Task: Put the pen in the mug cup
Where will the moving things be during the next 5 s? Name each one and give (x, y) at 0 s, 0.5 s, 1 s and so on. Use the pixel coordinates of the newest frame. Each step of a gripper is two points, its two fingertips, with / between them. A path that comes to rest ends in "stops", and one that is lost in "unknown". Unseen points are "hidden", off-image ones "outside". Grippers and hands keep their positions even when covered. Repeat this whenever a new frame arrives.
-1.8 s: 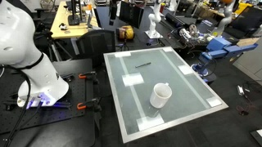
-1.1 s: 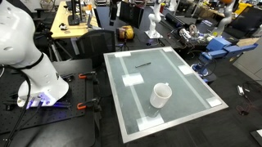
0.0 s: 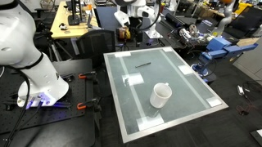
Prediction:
black pen: (143, 65) (143, 65) (143, 65) (143, 65) (143, 65) (143, 65) (143, 65) (143, 65) (143, 65) (143, 64) (142, 60)
gripper: (138, 46)/(132, 39) (142, 55)/(136, 48) (145, 61)/(138, 54) (146, 61)/(139, 55) (146, 62)/(139, 56) (149, 65)/(142, 59) (149, 66)/(143, 61) (148, 66)/(143, 62) (146, 66)/(144, 64) (144, 62)/(143, 62) (146, 57)/(145, 56)

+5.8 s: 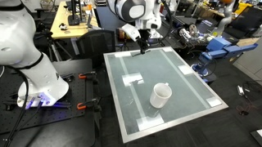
black pen: (141, 53) (142, 53) (143, 52) (145, 51) (151, 52) (157, 52) (162, 53) (165, 54) (171, 57) (175, 63) (174, 69)
gripper: (144, 53)/(143, 52) (142, 51)/(141, 50) (143, 51)/(142, 50) (147, 50)/(147, 49) (152, 51)/(152, 50) (158, 52)/(158, 52) (164, 52)/(164, 52) (166, 53)/(167, 53) (171, 57)/(172, 57) (175, 63)/(177, 62) (175, 70)/(176, 69)

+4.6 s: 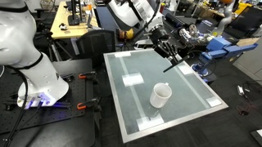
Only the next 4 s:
black pen: (176, 64) (173, 70) (170, 77) (167, 83) (164, 90) (162, 92) (160, 92) stops
gripper: (175, 64)/(177, 64) (174, 71)/(176, 70) (170, 78)/(171, 77) (166, 83)/(167, 82) (166, 84)/(169, 83) (163, 84)/(172, 81) (162, 77)/(175, 73) (164, 62)/(179, 57) (165, 52)/(182, 46)

